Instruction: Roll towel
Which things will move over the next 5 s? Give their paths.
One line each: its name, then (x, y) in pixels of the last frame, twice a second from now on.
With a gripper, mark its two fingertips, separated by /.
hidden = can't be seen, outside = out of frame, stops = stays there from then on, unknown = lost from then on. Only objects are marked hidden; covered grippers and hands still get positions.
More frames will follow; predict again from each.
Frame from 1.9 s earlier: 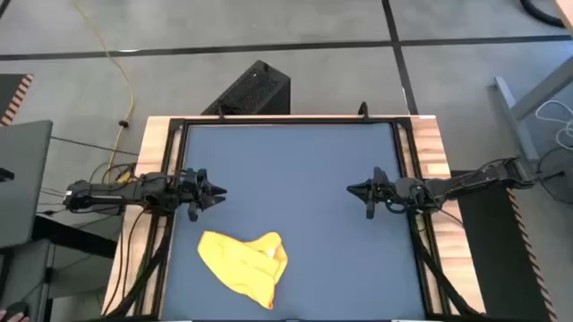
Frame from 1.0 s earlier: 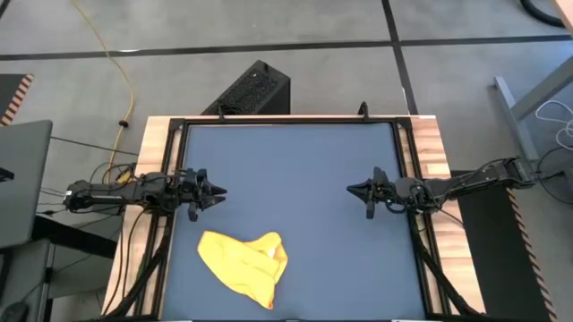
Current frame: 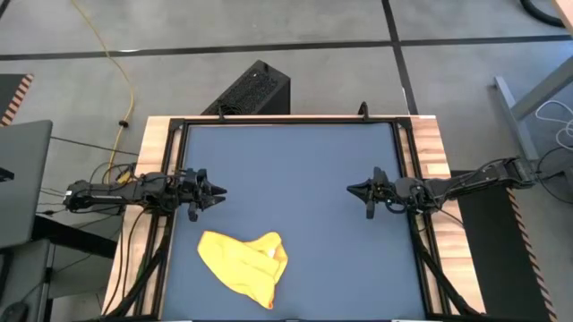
robot's left gripper: (227, 193)/(226, 199) (225, 178)/(225, 182) (239, 191)/(239, 196) (231, 229)/(232, 236) (213, 227)/(214, 235) (210, 229)/(210, 237) (209, 230)/(209, 235) (219, 234)/(219, 234) (232, 227)/(232, 227) (232, 233)/(232, 233) (231, 237)/(231, 237)
robot's right gripper: (346, 189)/(346, 187) (346, 184)/(346, 182) (344, 190)/(344, 188) (326, 217)/(325, 215) (300, 230)/(300, 227) (299, 229)/(299, 227) (300, 230)/(300, 227) (301, 231)/(301, 228) (297, 231)/(296, 226) (285, 269)/(282, 256) (278, 265)/(278, 254)

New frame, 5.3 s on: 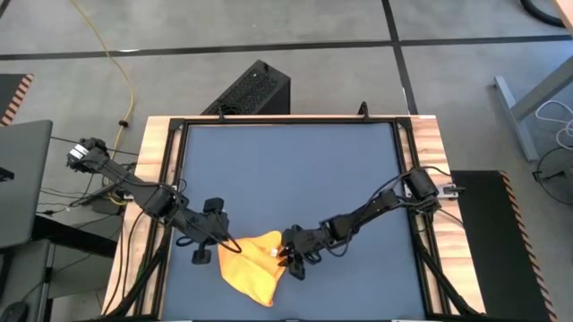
yellow towel: (252, 264) (252, 264) (252, 264) (251, 265) (249, 267) (267, 252) (287, 237) (295, 236) (303, 235) stops
robot's left gripper: (229, 240)/(229, 240) (229, 240)/(229, 240) (230, 240)/(230, 240) (230, 240)/(230, 240) (229, 242)/(229, 242) (236, 247)/(236, 247) (243, 240)/(243, 240) (266, 246)/(266, 246) stops
robot's right gripper: (278, 266)/(279, 256) (279, 263)/(280, 256) (279, 264)/(280, 258) (279, 263)/(280, 258) (273, 269)/(273, 267) (291, 254)/(291, 253) (319, 225)/(319, 224) (330, 229)/(330, 225) (323, 231)/(323, 221) (320, 235)/(319, 228) (329, 231)/(329, 231)

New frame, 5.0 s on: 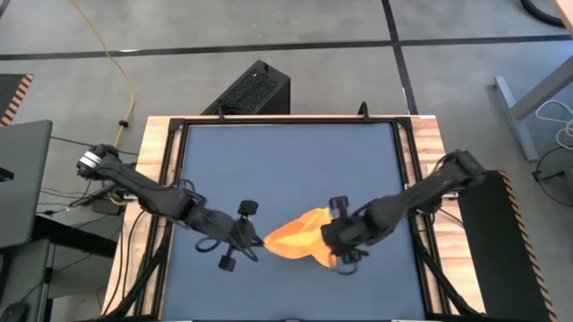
yellow towel: (304, 236) (287, 194) (283, 142) (289, 181) (289, 200) (286, 207) stops
robot's left gripper: (265, 243)/(265, 243) (249, 156)/(249, 156) (242, 108)/(242, 108) (247, 213)/(247, 213) (236, 218)/(236, 219) (227, 218)/(228, 220) (292, 244)/(292, 248) (308, 264)/(306, 275) (301, 258)/(302, 269) (303, 264)/(303, 271) (299, 264)/(299, 265)
robot's right gripper: (329, 231)/(329, 231) (334, 151)/(334, 151) (319, 109)/(319, 109) (314, 231)/(314, 231) (307, 262)/(305, 256) (331, 219)/(328, 208) (340, 197)/(336, 189) (342, 187)/(337, 179) (341, 190)/(335, 182) (338, 185)/(335, 180) (338, 183)/(338, 183)

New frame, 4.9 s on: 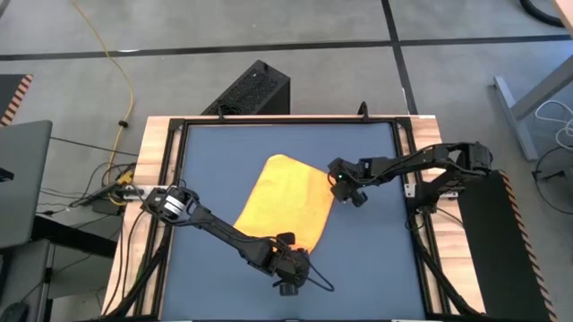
yellow towel: (286, 207) (290, 199) (289, 180) (280, 158) (298, 214) (303, 229) (305, 223) (306, 219) (305, 217) (302, 216) (298, 215)
robot's left gripper: (299, 264)/(300, 266) (287, 241)/(287, 241) (256, 198)/(256, 198) (234, 149)/(234, 149) (256, 256)/(256, 256) (254, 257)/(254, 257) (258, 213)/(258, 213) (257, 205)/(257, 205) (257, 204)/(257, 204) (243, 192)/(246, 196) (238, 191)/(241, 196)
robot's right gripper: (338, 183)/(338, 183) (349, 185)/(349, 185) (334, 185)/(334, 185) (324, 129)/(324, 129) (345, 242)/(345, 242) (360, 258)/(360, 258) (350, 211)/(350, 211) (347, 199)/(348, 198) (347, 198)/(348, 194) (353, 187)/(356, 180) (341, 202)/(342, 195)

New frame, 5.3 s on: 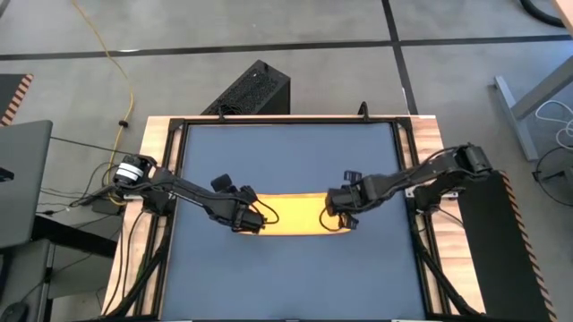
yellow towel: (295, 214) (295, 214) (295, 214) (295, 213) (295, 212) (295, 211) (295, 210) (286, 204) (282, 201) (279, 205) (295, 221)
robot's left gripper: (237, 191)/(240, 196) (236, 197)/(238, 203) (236, 198)/(239, 204) (235, 198)/(238, 203) (235, 198)/(238, 203) (247, 200)/(249, 206) (247, 192)/(248, 197) (242, 180)/(243, 181) (283, 210)/(284, 211) (279, 217)/(280, 218) (260, 211)/(261, 212)
robot's right gripper: (340, 202)/(341, 196) (342, 201)/(344, 191) (342, 199)/(342, 198) (341, 195)/(341, 195) (341, 189)/(342, 187) (343, 188)/(346, 179) (340, 191)/(343, 183) (334, 215)/(334, 207) (333, 212)/(332, 203) (327, 217)/(327, 209) (326, 263)/(322, 254)

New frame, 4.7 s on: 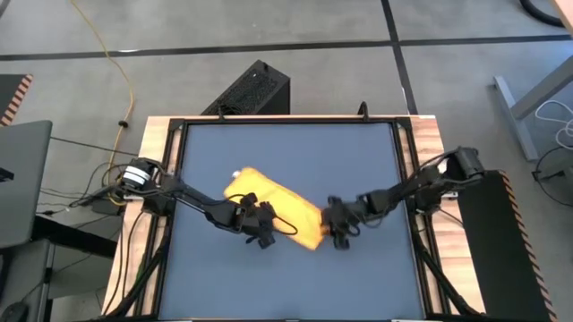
yellow towel: (278, 207) (295, 221) (295, 221) (287, 220) (278, 218) (278, 218) (278, 218) (278, 218) (278, 218) (278, 219) (280, 223)
robot's left gripper: (269, 217)/(270, 218) (268, 210)/(269, 211) (300, 246)/(301, 247) (283, 246)/(283, 247) (269, 242)/(269, 244) (259, 260)/(259, 264) (261, 251)/(261, 261) (260, 250)/(260, 260) (259, 250)/(259, 259) (256, 256)/(256, 266) (254, 262)/(252, 270)
robot's right gripper: (325, 239)/(324, 231) (321, 258)/(317, 249) (331, 237)/(328, 228) (333, 258)/(330, 249) (321, 258)/(317, 249) (304, 262)/(299, 255) (295, 255)/(291, 250) (294, 262)/(289, 256) (288, 266)/(283, 259) (288, 265)/(288, 265) (291, 271)/(291, 269)

